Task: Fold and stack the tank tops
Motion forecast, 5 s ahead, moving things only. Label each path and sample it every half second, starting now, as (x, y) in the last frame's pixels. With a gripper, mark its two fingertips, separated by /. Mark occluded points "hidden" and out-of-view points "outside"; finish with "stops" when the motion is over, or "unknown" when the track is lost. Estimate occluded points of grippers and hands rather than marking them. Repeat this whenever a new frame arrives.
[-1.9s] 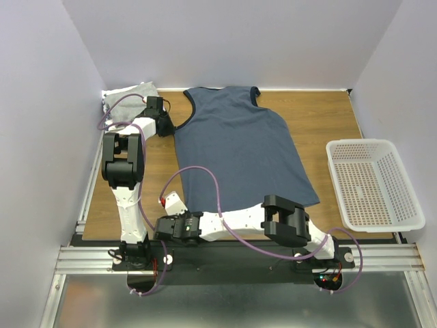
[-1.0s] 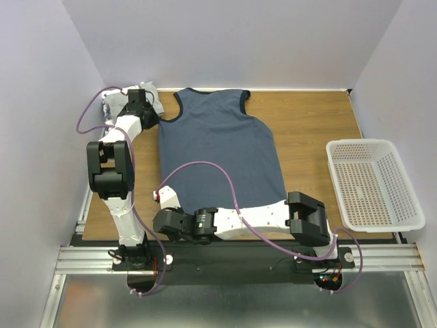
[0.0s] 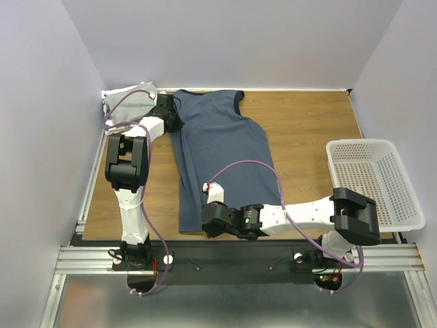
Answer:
robot's left gripper: (180, 126)/(180, 126) (192, 123)/(192, 123) (198, 127)/(198, 127) (195, 123)/(201, 121) (162, 111)/(167, 108) (169, 121)/(175, 118) (170, 123)/(175, 120) (173, 126)/(178, 123) (175, 125)/(178, 123) (179, 123)/(179, 123) (177, 117)/(178, 117)
robot's right gripper: (203, 230)/(203, 230) (208, 232)/(208, 232) (213, 233)/(213, 233) (210, 233)/(221, 230) (180, 226)/(189, 222) (187, 228)/(196, 223) (189, 229)/(195, 225) (193, 228)/(195, 227) (194, 231)/(195, 230) (196, 233)/(196, 232) (197, 234)/(198, 233)

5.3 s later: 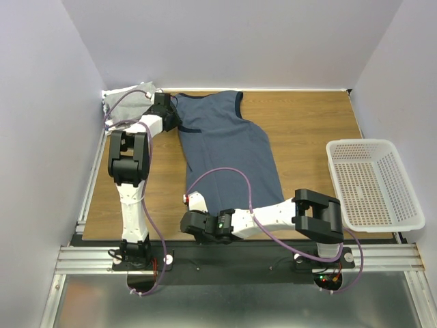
blue tank top: (229, 163) (229, 163) (228, 163) (226, 163) (226, 163) (227, 164) (227, 164) (227, 164) (232, 165) (234, 167) (235, 169)
robot's left gripper: (174, 126)/(180, 122) (178, 128)/(185, 124) (179, 129)/(183, 126) (179, 120)/(180, 120) (177, 122)/(182, 119) (173, 115)/(178, 113) (202, 165)/(205, 164) (219, 188)/(221, 187) (222, 201)/(225, 201) (225, 209)/(228, 209) (218, 213)/(221, 213)
robot's right gripper: (197, 234)/(198, 234) (197, 234)/(198, 234) (197, 234)/(198, 234) (197, 236)/(197, 236) (186, 237)/(191, 233) (209, 197)/(217, 196) (250, 155)/(258, 157) (258, 130)/(266, 132) (252, 130)/(264, 132) (240, 104)/(255, 106) (234, 107)/(241, 108)

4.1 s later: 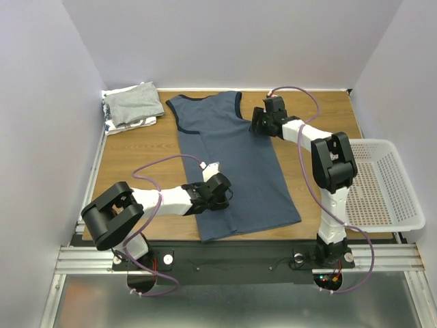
robot's left gripper: (225, 203)/(227, 203) (224, 211)/(227, 211) (217, 213)/(220, 213) (215, 211)/(218, 211) (215, 205)/(220, 206) (222, 177)/(229, 177) (204, 141)/(210, 139) (206, 129)/(212, 127) (197, 121)/(202, 119) (210, 113)/(218, 111) (256, 170)/(265, 172)
robot's right gripper: (250, 128)/(264, 130) (237, 104)/(252, 105) (235, 108)/(238, 108) (256, 97)/(256, 97) (257, 99)/(271, 102) (267, 91)/(282, 97) (267, 151)/(281, 156) (259, 166)/(273, 170) (261, 175)/(274, 179) (271, 141)/(285, 148) (276, 141)/(285, 146)

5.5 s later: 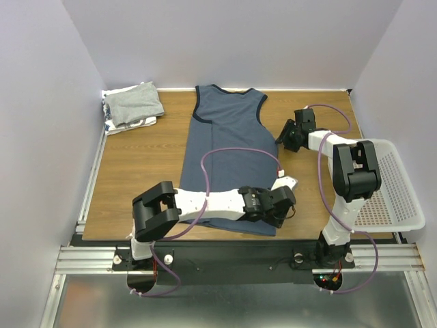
blue tank top: (229, 163) (229, 163) (229, 162) (228, 162) (226, 159) (222, 157) stops
robot's left gripper: (271, 215)/(281, 220) (268, 223)/(279, 229) (269, 226)/(278, 232) (270, 220)/(270, 220) (240, 208)/(240, 208) (223, 220)/(223, 220) (219, 220)/(219, 220) stops
robot's right gripper: (277, 141)/(286, 146) (278, 136)/(287, 141) (278, 135)/(288, 141) (277, 135)/(287, 141) (272, 126)/(284, 133) (263, 129)/(275, 135) (261, 132)/(268, 135) (256, 137)/(261, 139) (255, 132)/(263, 134) (254, 125)/(260, 127) (256, 125)/(258, 125)

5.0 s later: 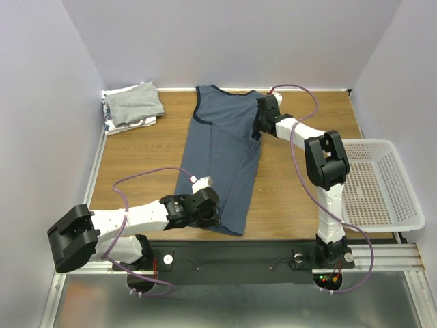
robot's right gripper: (256, 124)/(258, 125) (257, 120)/(262, 122) (256, 123)/(261, 125) (256, 122)/(259, 123) (260, 119)/(260, 119) (262, 115)/(270, 118) (242, 116)/(252, 117) (247, 135)/(253, 135) (250, 139)/(259, 139) stops

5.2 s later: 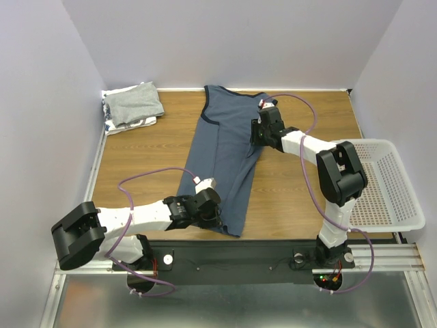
robot's left gripper: (221, 223)/(221, 223) (221, 223)/(221, 223) (221, 222)/(221, 222) (221, 220)/(221, 220) (219, 219)/(219, 219) (212, 219)/(212, 219) (208, 219)/(208, 219) (202, 219)/(208, 218) (206, 187)/(213, 187) (221, 169)/(225, 169) (224, 162)/(227, 161)
robot's right gripper: (251, 140)/(259, 140) (254, 142)/(256, 142) (249, 122)/(249, 122) (245, 128)/(246, 128) (245, 125)/(245, 125) (234, 128)/(234, 128) (230, 124)/(230, 124) (221, 127)/(237, 127) (236, 130)/(253, 132) (236, 211)/(251, 210) (234, 220)/(241, 220)

